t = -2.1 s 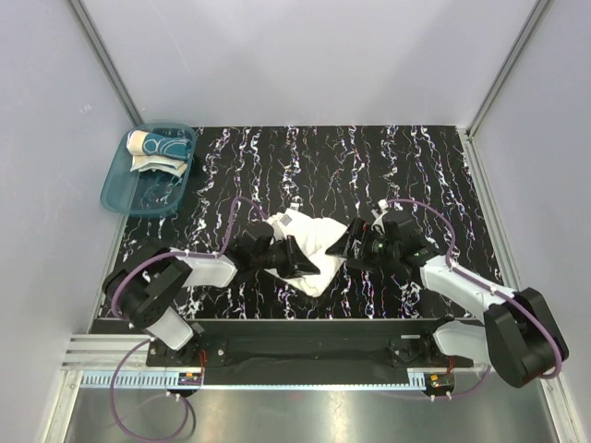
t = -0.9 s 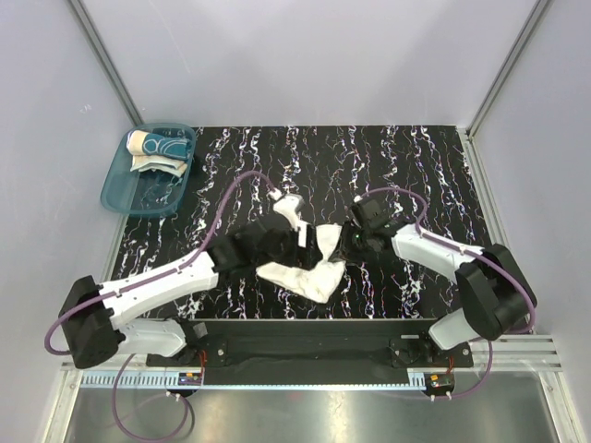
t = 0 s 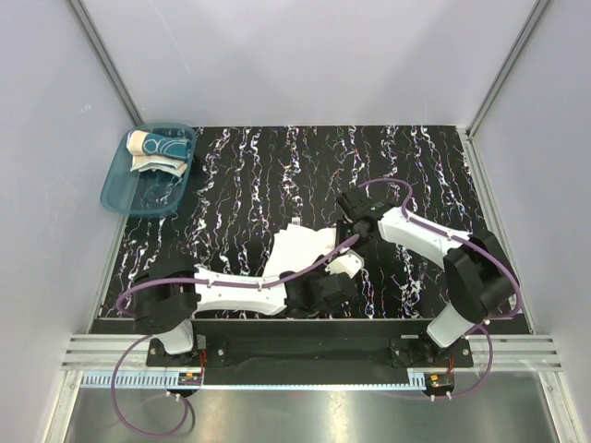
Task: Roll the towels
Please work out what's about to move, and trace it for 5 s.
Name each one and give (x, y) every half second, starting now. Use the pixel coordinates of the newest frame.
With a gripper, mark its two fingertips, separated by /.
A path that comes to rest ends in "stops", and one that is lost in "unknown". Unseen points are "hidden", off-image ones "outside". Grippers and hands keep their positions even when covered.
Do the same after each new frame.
white towel: (301, 260) (301, 260) (305, 265) (297, 265) (292, 265) (287, 267) (304, 261) (312, 262) stops
robot's left gripper: (318, 279)/(335, 293) (324, 288)/(327, 291) (313, 286)/(317, 288) (305, 286)/(307, 285) (302, 287)/(303, 284) (298, 284)/(300, 282) (288, 267)/(311, 270) (307, 275)/(332, 291) (309, 280)/(334, 295) (321, 284)/(329, 289) (309, 281)/(316, 282)
robot's right gripper: (334, 264)/(339, 265) (329, 262)/(344, 264) (337, 203)/(366, 212) (327, 237)/(351, 246) (306, 250)/(324, 257) (303, 256)/(307, 257) (323, 252)/(328, 253) (326, 257)/(332, 257) (326, 258)/(332, 257) (318, 252)/(348, 253) (353, 218)/(381, 230)

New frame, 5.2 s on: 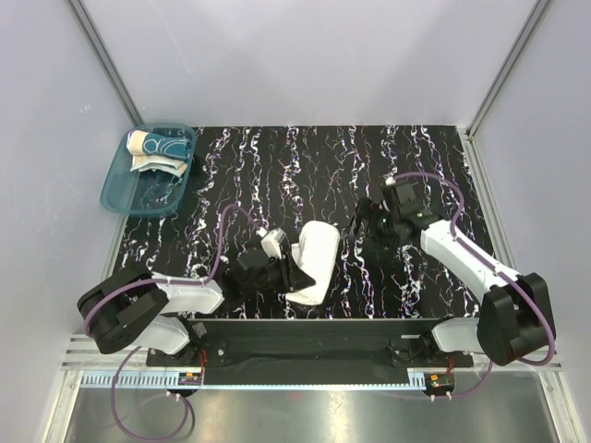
white towel: (314, 263) (319, 269) (317, 270) (316, 257) (318, 240) (320, 228) (315, 216) (313, 211) (315, 215) (315, 215) (272, 193)
robot's left gripper: (308, 282)/(314, 282) (313, 288)/(317, 286) (312, 289)/(315, 287) (304, 287)/(318, 283) (287, 255)/(306, 256) (276, 226)/(295, 228) (290, 220)/(305, 223) (295, 213)/(306, 217) (301, 218)/(308, 220) (306, 219)/(306, 220) (292, 211)/(292, 211)
robot's right gripper: (343, 236)/(369, 248) (325, 250)/(343, 259) (308, 263)/(323, 270) (309, 260)/(316, 263) (312, 230)/(320, 230) (314, 229)/(322, 228) (310, 212)/(316, 213) (309, 206)/(312, 207) (309, 210)/(314, 211) (308, 209)/(317, 209) (315, 204)/(333, 207)

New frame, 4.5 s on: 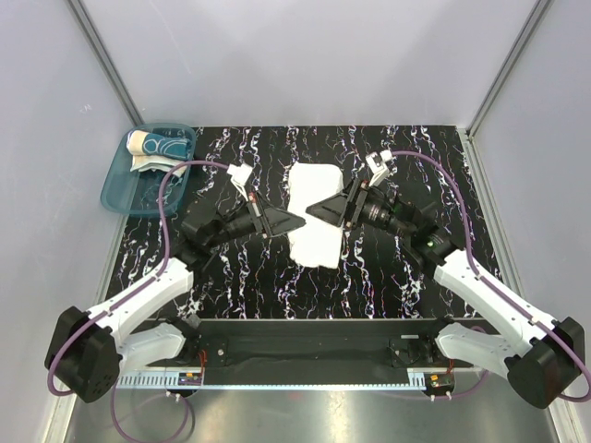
white towel: (315, 215) (269, 191) (222, 167) (149, 176) (132, 197) (139, 187) (148, 175) (153, 168) stops
robot's left gripper: (306, 220)/(306, 220) (289, 210)/(290, 210) (219, 177)/(219, 175) (133, 190)/(134, 187) (121, 203)/(122, 199) (136, 189)/(137, 186) (139, 177)/(140, 173) (149, 165)/(150, 162) (156, 173)/(157, 164) (157, 178)/(159, 157) (139, 183)/(140, 158)
robot's right gripper: (307, 209)/(318, 210) (316, 203)/(335, 207) (333, 206)/(357, 212) (329, 212)/(353, 217) (321, 217)/(345, 222) (317, 221)/(342, 226) (312, 226)/(337, 229) (306, 231)/(330, 233) (301, 236)/(324, 237) (300, 236)/(323, 238) (304, 233)/(327, 234)

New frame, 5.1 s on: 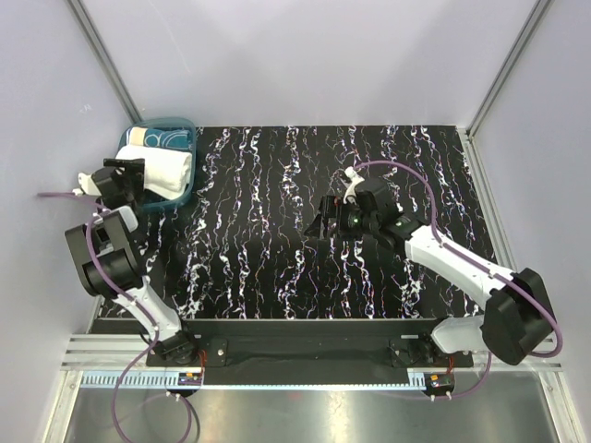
robot's left gripper: (140, 186)/(141, 160) (147, 177)/(164, 156) (155, 211)/(187, 200) (168, 235)/(198, 227) (169, 218)/(200, 212) stops
robot's right gripper: (306, 233)/(330, 234) (311, 232)/(335, 230) (316, 230)/(338, 227) (320, 236)/(342, 232) (318, 237)/(341, 235) (326, 225)/(353, 223) (397, 216)/(428, 222) (417, 209)/(446, 218) (414, 206)/(443, 213) stops

